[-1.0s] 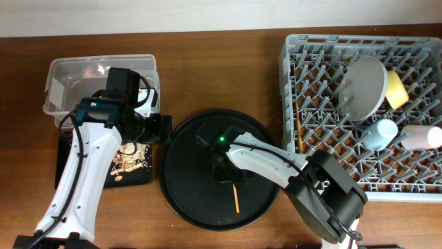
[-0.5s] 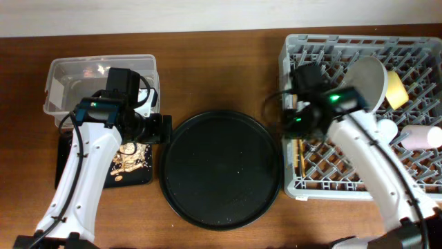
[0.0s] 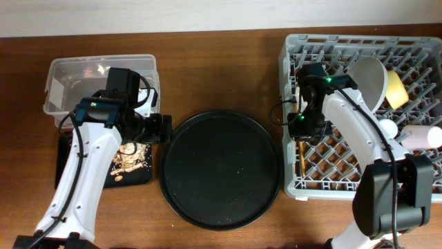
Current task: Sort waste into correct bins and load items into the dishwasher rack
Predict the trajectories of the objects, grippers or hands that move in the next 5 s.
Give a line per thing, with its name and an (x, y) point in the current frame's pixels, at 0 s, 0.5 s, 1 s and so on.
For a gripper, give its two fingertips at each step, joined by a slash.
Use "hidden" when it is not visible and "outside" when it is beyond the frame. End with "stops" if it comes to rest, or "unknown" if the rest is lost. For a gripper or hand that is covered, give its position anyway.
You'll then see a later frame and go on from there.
robot's left gripper: (140, 136)/(172, 134) (136, 134)/(169, 131) (126, 164)/(162, 159) (115, 176)/(154, 172) (115, 176)/(154, 172) (115, 177)/(154, 173) (115, 177)/(154, 173) (121, 159)/(156, 158) (132, 155)/(168, 163) (130, 156)/(167, 162) (127, 156)/(164, 161)
robot's right gripper: (297, 140)/(304, 139) (305, 128)/(327, 129) (303, 153)/(338, 152) (312, 165)/(349, 164) (311, 161)/(347, 159) (309, 152)/(344, 150) stops

